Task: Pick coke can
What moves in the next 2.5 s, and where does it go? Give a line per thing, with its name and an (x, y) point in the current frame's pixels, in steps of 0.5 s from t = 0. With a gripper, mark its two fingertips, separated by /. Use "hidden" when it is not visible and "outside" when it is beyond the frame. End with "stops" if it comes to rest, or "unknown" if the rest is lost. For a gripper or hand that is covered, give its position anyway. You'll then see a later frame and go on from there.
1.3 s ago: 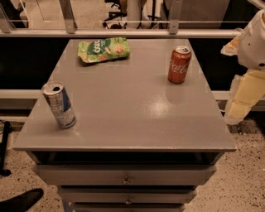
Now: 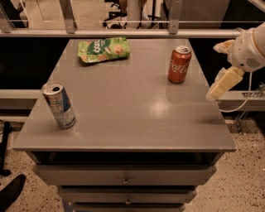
red Coca-Cola can: (179, 65) (179, 65) (179, 65) (179, 64) (180, 64) (182, 54)
robot gripper: (209, 99)/(214, 48) (191, 88)/(201, 47) (176, 80)/(190, 48) (174, 75)/(186, 52) (171, 69)/(181, 55) (173, 59)/(184, 47)

